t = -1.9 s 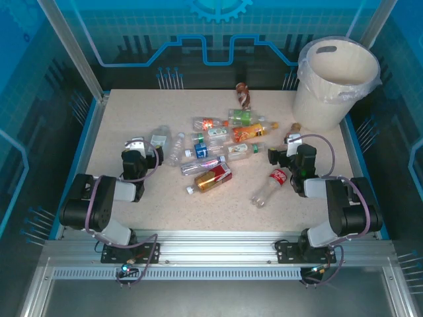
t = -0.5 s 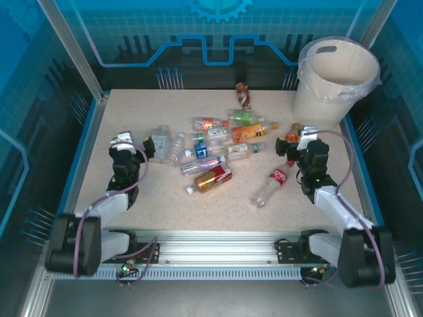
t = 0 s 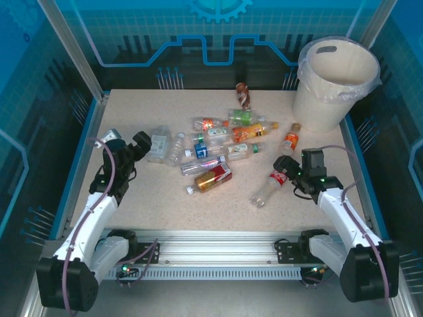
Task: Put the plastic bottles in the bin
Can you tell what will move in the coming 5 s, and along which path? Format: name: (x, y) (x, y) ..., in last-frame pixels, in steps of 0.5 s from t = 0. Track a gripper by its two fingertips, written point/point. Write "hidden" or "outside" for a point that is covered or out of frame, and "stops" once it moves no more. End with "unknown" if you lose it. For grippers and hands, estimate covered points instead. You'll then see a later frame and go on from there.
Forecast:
clear cola bottle with red label: (272, 185) (272, 185) (275, 188) (278, 168) (294, 82) (323, 58) (346, 48) (360, 58) (348, 55) (334, 56) hidden
white bin with plastic liner: (334, 83) (334, 83) (334, 83) (334, 83) (334, 83) (334, 83) (334, 83) (334, 83) (334, 83) (320, 84) (319, 84)
robot's left gripper: (125, 150)/(142, 136) (134, 160)/(151, 146) (131, 160)/(150, 147) (141, 154)/(157, 140) (151, 148)/(165, 135) (151, 149)/(165, 136) (153, 150)/(167, 137) (154, 151)/(168, 138) (155, 152)/(169, 139) (155, 155)/(169, 142) (153, 159)/(168, 145)
robot's right gripper: (279, 164)/(296, 178) (268, 172)/(286, 186) (272, 178)/(285, 187) (275, 156)/(284, 163) (290, 74)/(302, 78) (327, 37)/(340, 45) (346, 42)/(356, 52) (359, 50)/(365, 65) (341, 51)/(351, 62) (321, 57)/(334, 66) (303, 56)/(321, 60)

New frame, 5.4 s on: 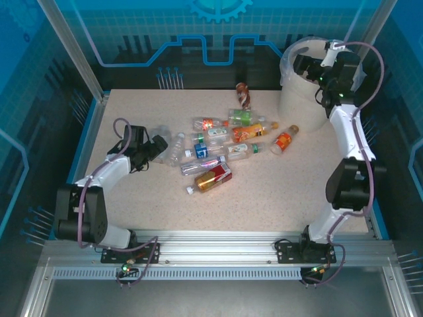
square clear bottle with white label: (159, 145) (158, 145) (155, 144) (149, 145) (145, 147) (152, 144) (189, 121) (199, 125) (208, 128) (217, 132) (251, 105)
robot's left gripper: (146, 160)/(162, 146) (144, 148)/(165, 141) (145, 147)/(165, 142) (132, 150)/(151, 140) (135, 156)/(155, 149) (137, 156)/(154, 150) (179, 129)/(198, 136) (204, 132)/(221, 146) (208, 136)/(224, 151) (205, 135)/(226, 152) (170, 137)/(196, 144)
robot's right gripper: (299, 57)/(322, 61) (290, 88)/(312, 90) (268, 114)/(289, 114) (259, 118)/(281, 117) (259, 119)/(281, 117) (255, 122)/(276, 120) (228, 124)/(243, 121) (213, 127)/(227, 121) (214, 126)/(223, 123) (216, 126)/(224, 124) (248, 97)/(257, 98)

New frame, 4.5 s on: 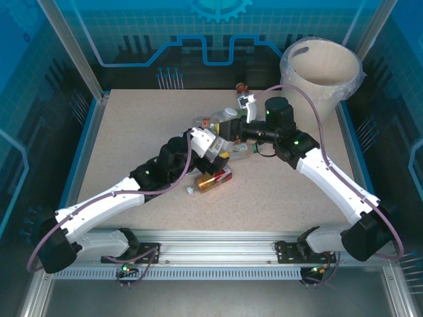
square clear bottle with white label: (217, 132) (251, 105) (286, 75) (315, 52) (323, 59) hidden hidden hidden hidden hidden hidden
clear unlabelled bottle with white cap: hidden (176, 150) (176, 150) (176, 150) (176, 150) (176, 150) (176, 150) (176, 150) (178, 150) (178, 150) (175, 141)
robot's left gripper: (205, 135)/(226, 152) (169, 138)/(195, 144) (142, 156)/(167, 150) (140, 163)/(161, 153) (145, 170)/(165, 159) (148, 172)/(167, 159) (152, 168)/(172, 157) (161, 160)/(183, 155) (167, 161)/(184, 156) (170, 161)/(185, 156) (172, 162)/(183, 158)
robot's right gripper: (216, 126)/(224, 124) (249, 97)/(258, 98) (299, 47)/(306, 55) (326, 44)/(327, 55) (329, 50)/(333, 61) (318, 40)/(329, 54) (311, 41)/(327, 56) (292, 72)/(311, 80) (268, 112)/(286, 116) (262, 109)/(280, 111) (261, 110)/(280, 111)

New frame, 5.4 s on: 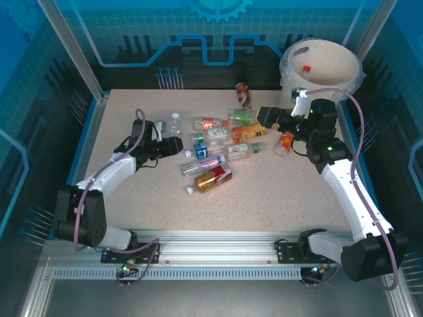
clear unlabelled bottle with white cap: (173, 132) (208, 122) (215, 111) (216, 110) (219, 110) hidden hidden hidden hidden hidden hidden
robot's left gripper: (170, 148)/(181, 145) (204, 138)/(213, 139) (215, 126)/(220, 130) (217, 125)/(221, 130) (215, 125)/(223, 130) (196, 131)/(212, 134) (169, 144)/(190, 144) (157, 149)/(180, 146) (153, 154)/(175, 149) (154, 157)/(176, 151) (155, 160)/(176, 152)
robot's right gripper: (259, 109)/(278, 110) (239, 109)/(256, 106) (219, 105)/(236, 104) (207, 110)/(216, 110) (209, 108)/(218, 109) (235, 90)/(247, 90) (295, 43)/(311, 46) (321, 55)/(335, 61) (327, 59)/(344, 66) (322, 60)/(344, 68) (322, 61)/(350, 71)

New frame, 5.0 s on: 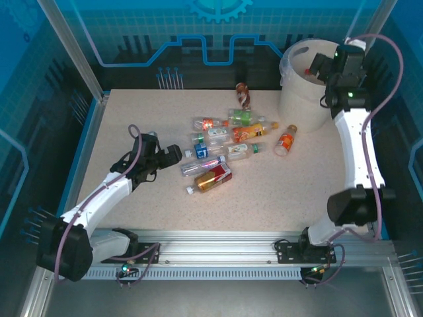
small orange-label bottle with gold cap: (285, 141) (285, 141) hidden hidden (280, 139) (276, 129) (283, 97) hidden hidden hidden hidden
robot's left gripper: (155, 160)/(176, 152) (156, 157)/(175, 147) (158, 156)/(176, 146) (157, 156)/(176, 146) (162, 158)/(180, 149) (172, 161)/(192, 160) (177, 161)/(198, 164) (181, 165)/(200, 168) (179, 179)/(198, 181) (184, 187)/(204, 192) (183, 187)/(203, 194)
robot's right gripper: (322, 60)/(350, 71) (290, 120)/(312, 131) (272, 145)/(292, 156) (274, 143)/(291, 153) (277, 147)/(287, 153) (271, 140)/(283, 144) (264, 115)/(276, 117) (300, 72)/(310, 77) (311, 64)/(320, 73) (309, 57)/(319, 70) (307, 55)/(318, 70)

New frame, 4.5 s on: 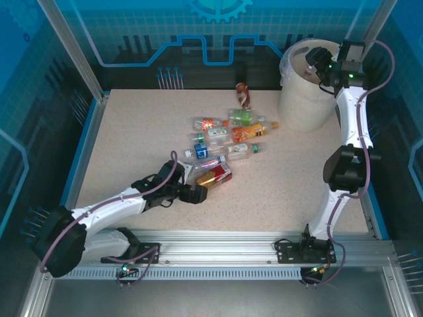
bottle with red and gold label: (211, 178) (211, 178) (211, 178) (218, 179) (227, 179) (232, 174) (231, 158) (226, 137) (227, 125) (229, 122) (234, 118)
robot's left gripper: (184, 187)/(204, 192) (183, 187)/(203, 194) (188, 184)/(207, 194) (199, 183)/(215, 196) (212, 181)/(227, 198) (220, 180)/(229, 190) (217, 161)/(228, 169) (214, 143)/(227, 151) (216, 130)/(229, 138) (218, 127)/(231, 134) (214, 130)/(234, 142)
robot's right gripper: (309, 57)/(319, 70) (307, 55)/(318, 70) (305, 52)/(322, 66) (281, 80)/(300, 85) (282, 103)/(303, 107) (282, 106)/(302, 109) (279, 106)/(296, 115) (243, 107)/(256, 117) (225, 112)/(236, 119) (223, 115)/(231, 119) (228, 113)/(236, 117)

